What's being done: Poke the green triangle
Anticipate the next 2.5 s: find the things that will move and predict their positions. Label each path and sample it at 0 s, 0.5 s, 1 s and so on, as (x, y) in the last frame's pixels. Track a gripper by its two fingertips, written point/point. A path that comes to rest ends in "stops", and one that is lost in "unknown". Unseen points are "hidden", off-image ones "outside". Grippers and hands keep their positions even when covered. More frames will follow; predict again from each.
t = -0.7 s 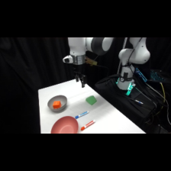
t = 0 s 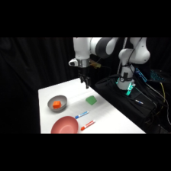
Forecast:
black robot gripper: (82, 83)/(87, 88) (87, 86)/(90, 88) (90, 90)/(90, 90) (90, 95)/(91, 95) (90, 97)/(91, 98) (90, 98)/(90, 98)

